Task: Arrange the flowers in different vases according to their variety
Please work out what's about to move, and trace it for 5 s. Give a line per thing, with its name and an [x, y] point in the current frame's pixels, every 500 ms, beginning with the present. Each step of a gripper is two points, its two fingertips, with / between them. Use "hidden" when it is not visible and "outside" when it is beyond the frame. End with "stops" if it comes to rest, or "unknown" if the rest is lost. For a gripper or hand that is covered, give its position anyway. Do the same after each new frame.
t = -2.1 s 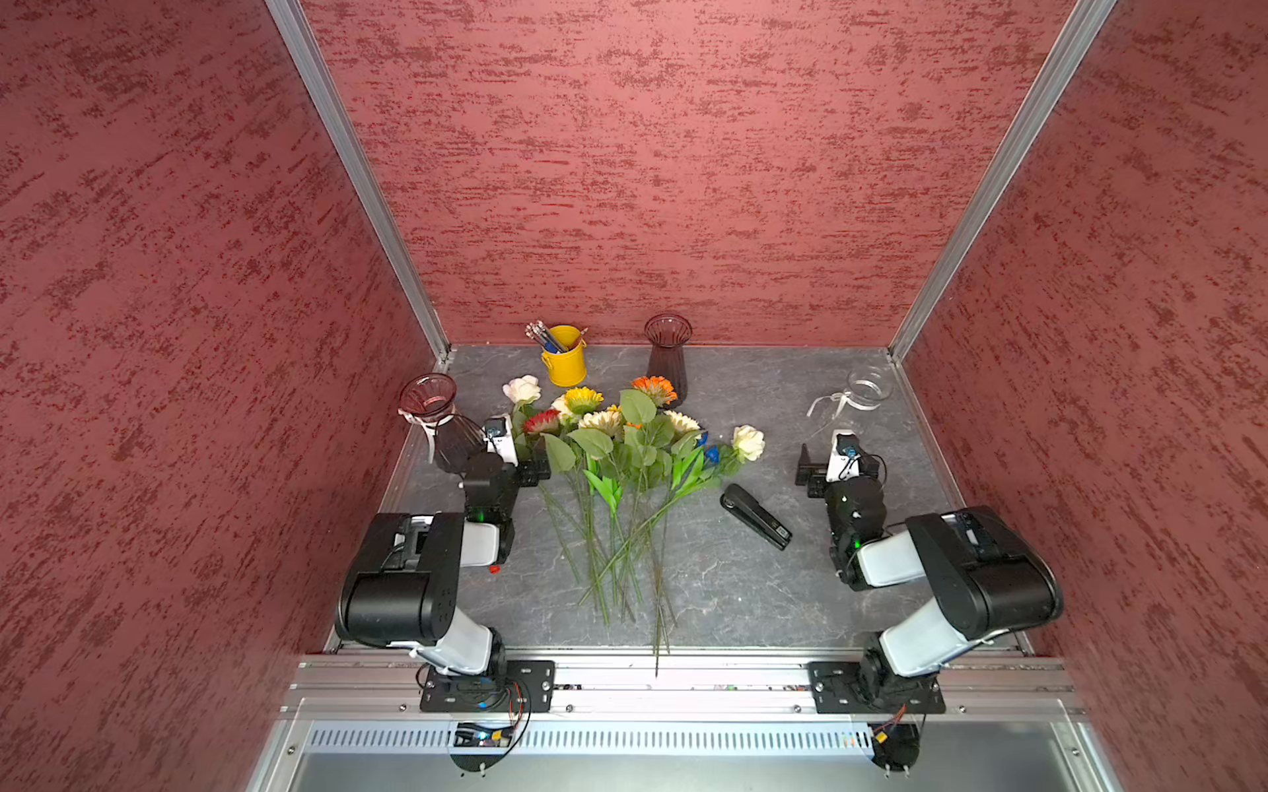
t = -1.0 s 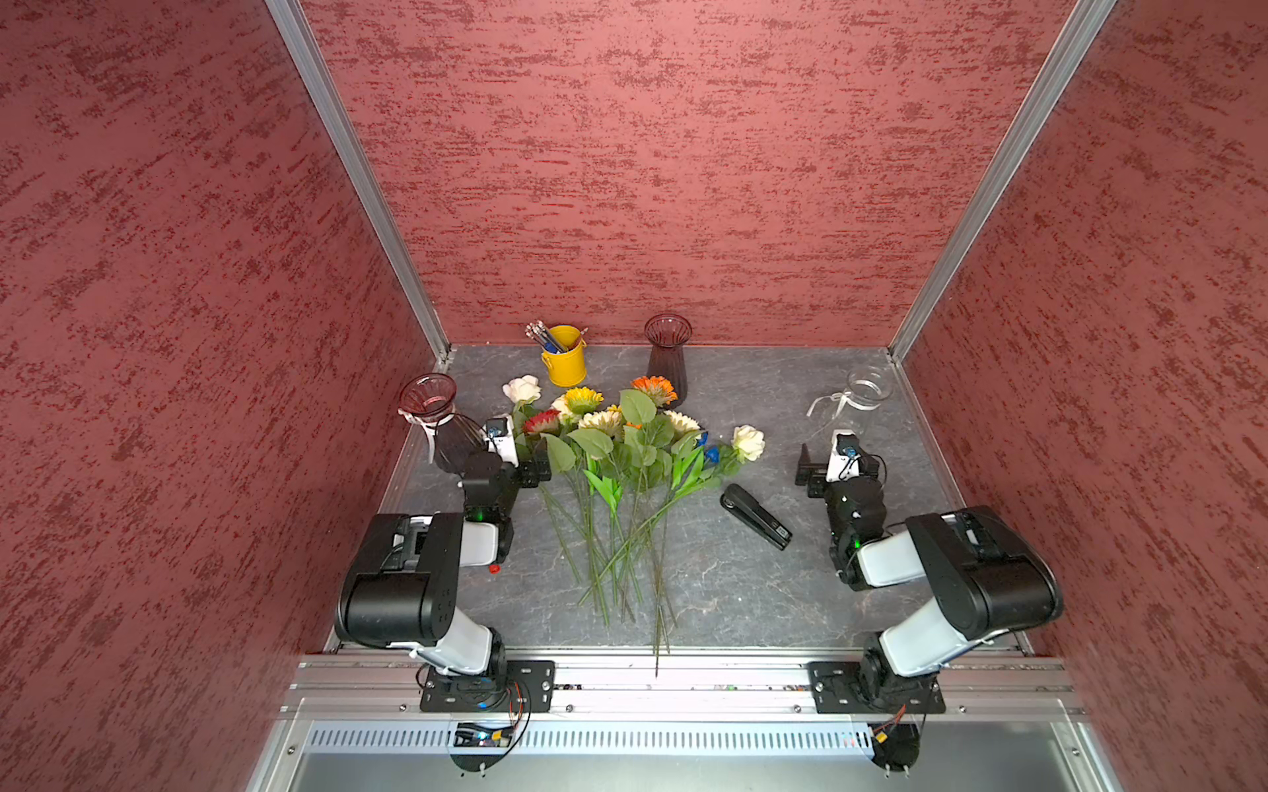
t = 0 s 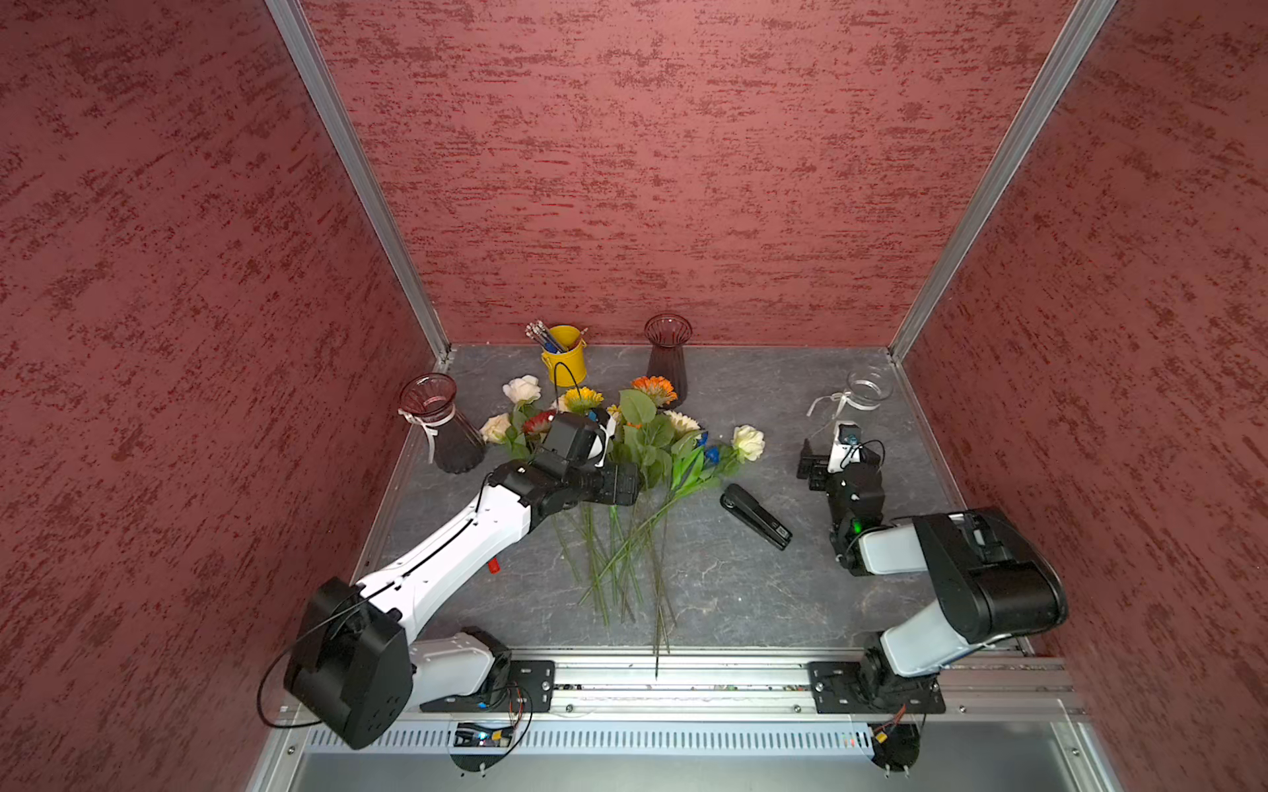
orange gerbera: [636, 455] [636, 455] [636, 455] [637, 450] [634, 423] [550, 334] [430, 243] [352, 216] [383, 283] [408, 327] [406, 327]
robot's left gripper: [597, 475]/[643, 481] [622, 482]/[653, 486] [636, 483]/[650, 485] [645, 476]/[647, 477] [635, 450]/[637, 450] [596, 389]/[598, 389] [421, 261]/[425, 261] [359, 263]/[362, 262] [387, 335]/[418, 327] [376, 347]/[437, 332] [452, 416]/[508, 402]
robot's right gripper: [808, 441]/[857, 445] [808, 442]/[857, 446] [808, 443]/[856, 447] [808, 444]/[856, 447] [808, 444]/[856, 447] [808, 444]/[856, 447] [808, 444]/[856, 447] [808, 444]/[856, 447] [808, 444]/[856, 447] [818, 406]/[870, 410] [718, 446]/[762, 442]

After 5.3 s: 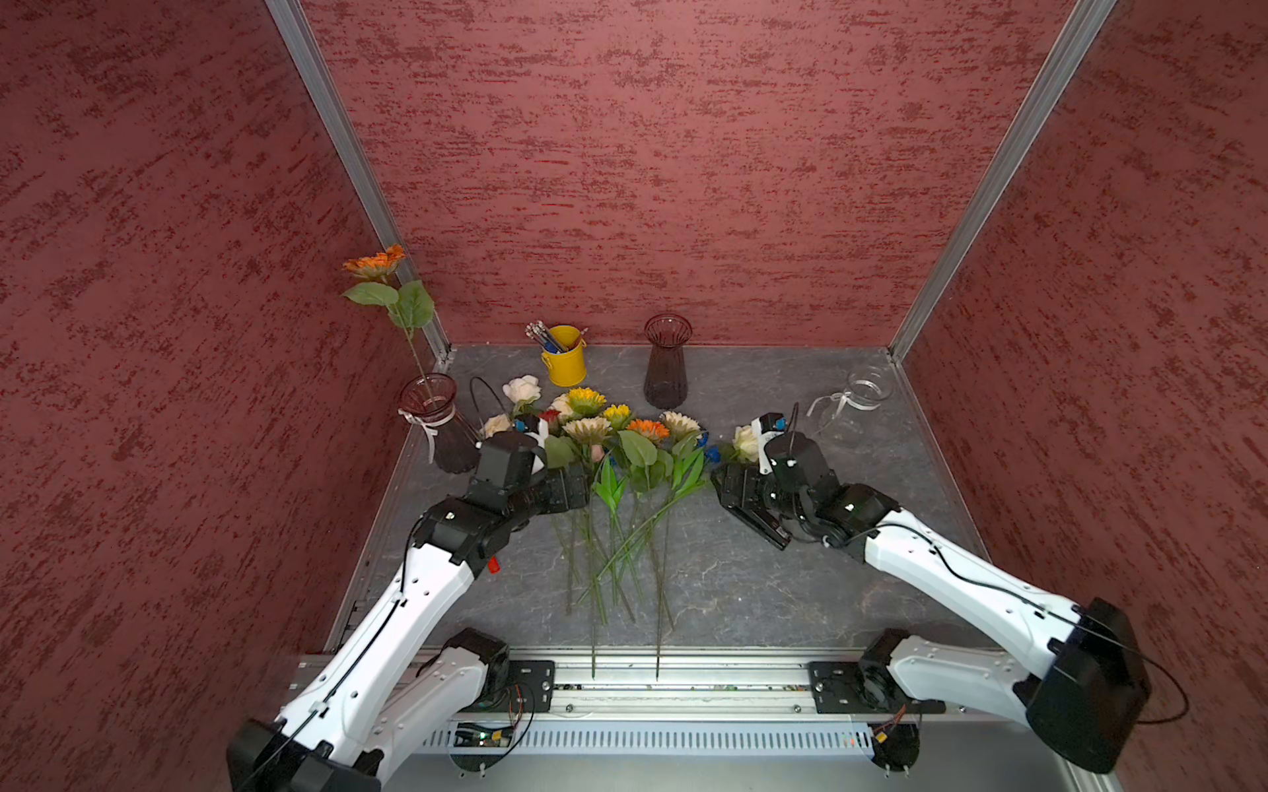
cream gerbera: [590, 513] [590, 513] [590, 507] [571, 447] [442, 266] [374, 208] [382, 269] [428, 328] [456, 337] stops
robot's left gripper: [541, 478]/[589, 473] [569, 516]/[604, 511] [589, 524]/[601, 522] [588, 468]/[589, 468] [462, 307]/[464, 307] [360, 226]/[362, 225] [412, 328]/[414, 327] [407, 332]/[441, 325] [404, 350]/[463, 339] [456, 407]/[512, 398] [520, 454]/[570, 448]
robot's right gripper: [712, 476]/[757, 475] [708, 477]/[754, 478] [712, 474]/[757, 476] [712, 472]/[757, 473] [694, 462]/[736, 463] [679, 448]/[720, 451] [677, 444]/[717, 449] [678, 452]/[718, 458] [663, 475]/[696, 484] [668, 497]/[689, 508] [667, 496]/[681, 504]

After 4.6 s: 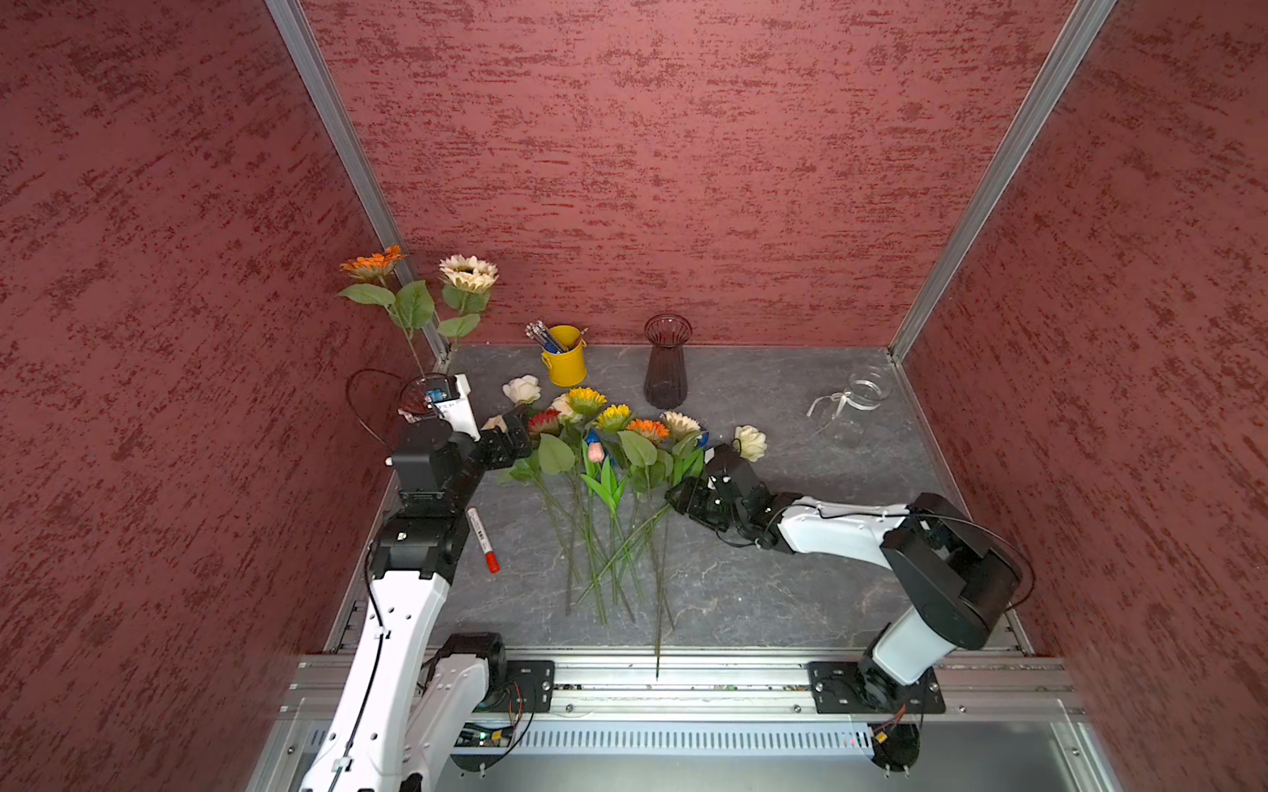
white rose: [689, 489] [689, 489] [687, 488] [687, 477] [695, 443] [717, 341] [745, 204] [734, 231] [723, 257] [717, 275] [723, 279]
robot's left gripper: [470, 416]/[524, 407] [528, 460]/[578, 455] [546, 468]/[595, 463] [545, 467]/[594, 462] [545, 473]/[594, 467] [551, 480]/[598, 473] [553, 486]/[600, 478] [552, 491]/[599, 483] [557, 497]/[604, 489] [569, 504]/[615, 499] [594, 529]/[627, 522]
robot's right gripper: [666, 495]/[686, 506] [669, 496]/[682, 503] [671, 490]/[680, 495] [674, 483]/[677, 485] [682, 462]/[684, 463] [700, 346]/[703, 346] [715, 245]/[718, 245] [751, 188]/[754, 189] [695, 275]/[710, 278] [697, 309]/[740, 316] [722, 397]/[763, 402]

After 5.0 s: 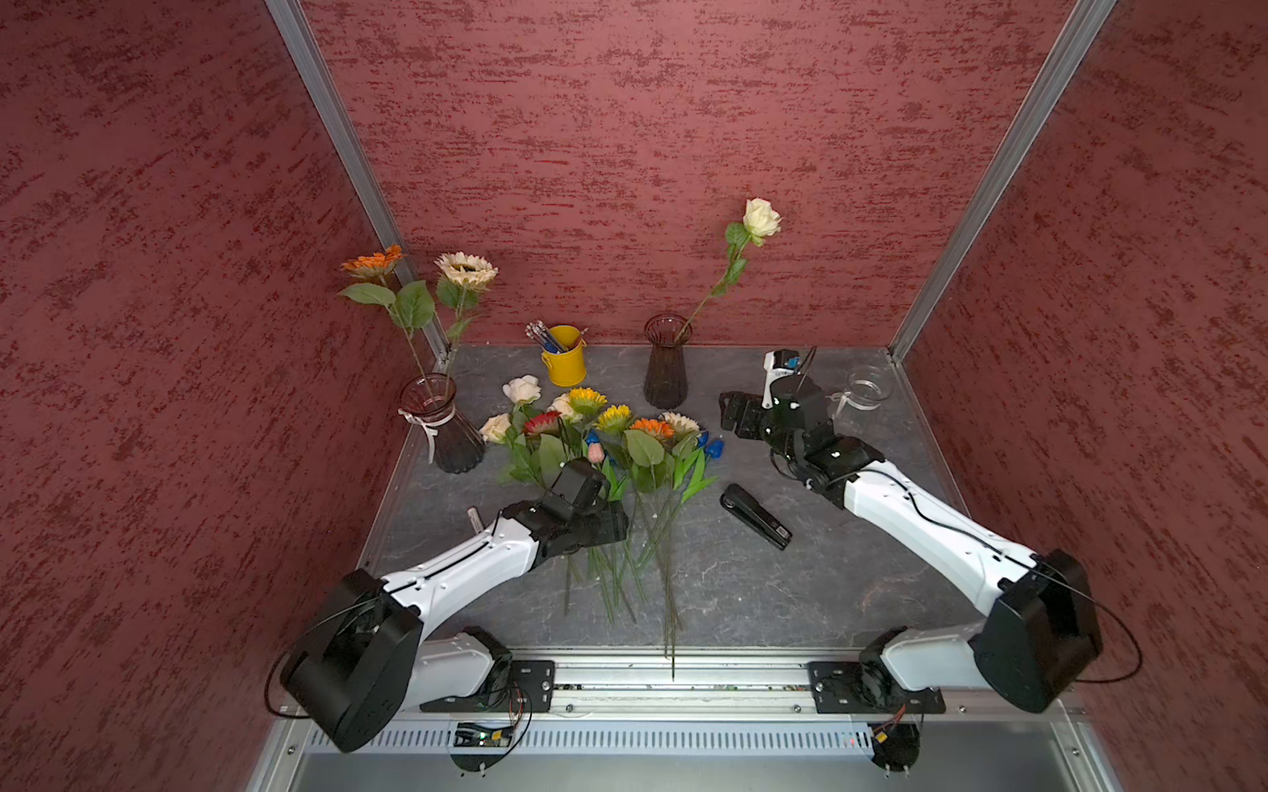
robot's left gripper: [594, 529]/[627, 522] [610, 537]/[631, 532] [621, 529]/[629, 527] [619, 531]/[623, 530] [617, 513]/[618, 513] [636, 475]/[637, 475] [571, 504]/[603, 495] [550, 527]/[582, 512] [547, 534]/[579, 519] stops
robot's right gripper: [722, 397]/[763, 402] [728, 414]/[767, 420] [727, 419]/[766, 425] [726, 420]/[764, 427] [717, 433]/[754, 439] [668, 470]/[696, 470] [628, 512]/[650, 506] [621, 522]/[637, 518] [620, 522]/[630, 519] stops

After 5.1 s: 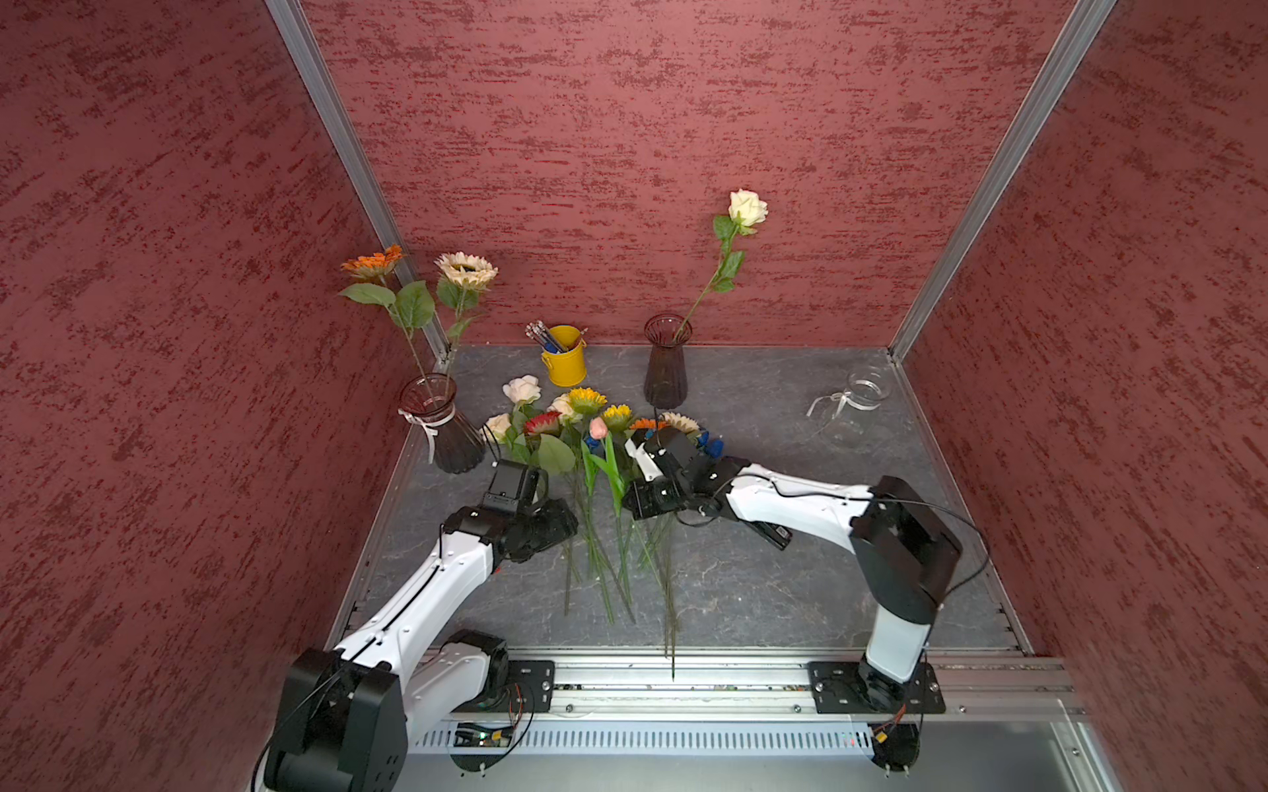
pink tulip: [616, 485] [765, 352] [882, 275] [913, 281] [892, 351] [888, 362] stops
yellow sunflower: [578, 471] [578, 471] [578, 471] [578, 471] [578, 471] [578, 471] [578, 471] [578, 471] [579, 466] [590, 443] [613, 455]
robot's left gripper: [545, 539]/[576, 523] [549, 534]/[579, 518] [553, 535]/[583, 518] [554, 535]/[584, 519] [554, 533]/[584, 517] [556, 531]/[585, 515] [572, 510]/[586, 504] [583, 520]/[592, 516] [587, 512]/[589, 511] [591, 484]/[594, 483] [610, 499]/[619, 494]
robot's right gripper: [624, 503]/[626, 503] [742, 387]/[744, 387] [872, 309]/[874, 309] [910, 299]/[912, 299] [885, 337]/[923, 348] [909, 346]/[958, 366] [831, 410]/[870, 424] [813, 421]/[850, 433] stops

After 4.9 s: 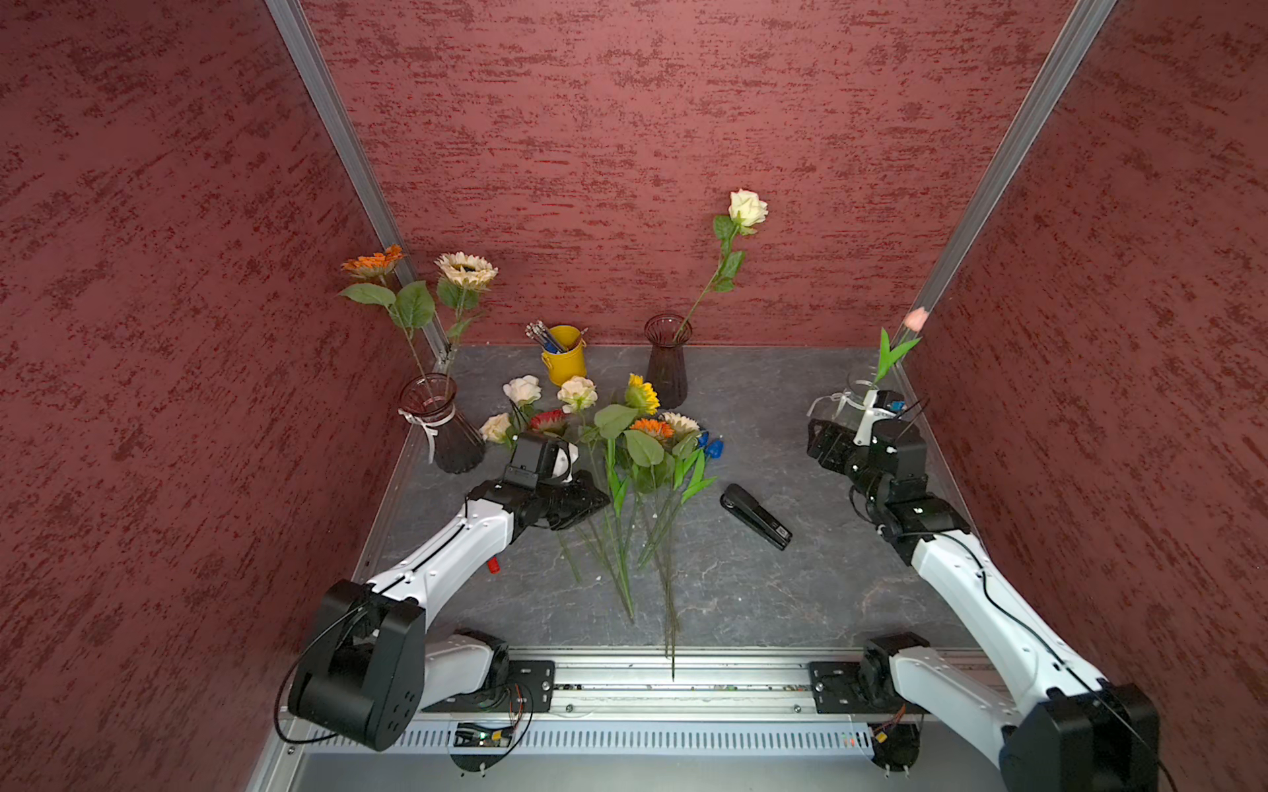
pale pink rose: [600, 477] [606, 489] [606, 489] [605, 490] [604, 481] [603, 449] [601, 394] [596, 380] [593, 410] [596, 463] [596, 481]
robot's left gripper: [607, 501]/[609, 500] [594, 502]/[618, 489] [602, 509]/[615, 503] [606, 511]/[613, 507] [604, 503]/[606, 502] [604, 464]/[605, 463] [605, 397]/[606, 396] [589, 413]/[590, 413] [602, 367]/[603, 368] [597, 371]/[624, 369] [588, 482]/[610, 475]
robot's right gripper: [810, 423]/[846, 436] [802, 429]/[838, 441] [803, 428]/[839, 441] [803, 428]/[839, 441] [804, 428]/[839, 440] [803, 428]/[839, 440] [799, 431]/[835, 443] [792, 434]/[828, 445] [777, 437]/[811, 448] stops

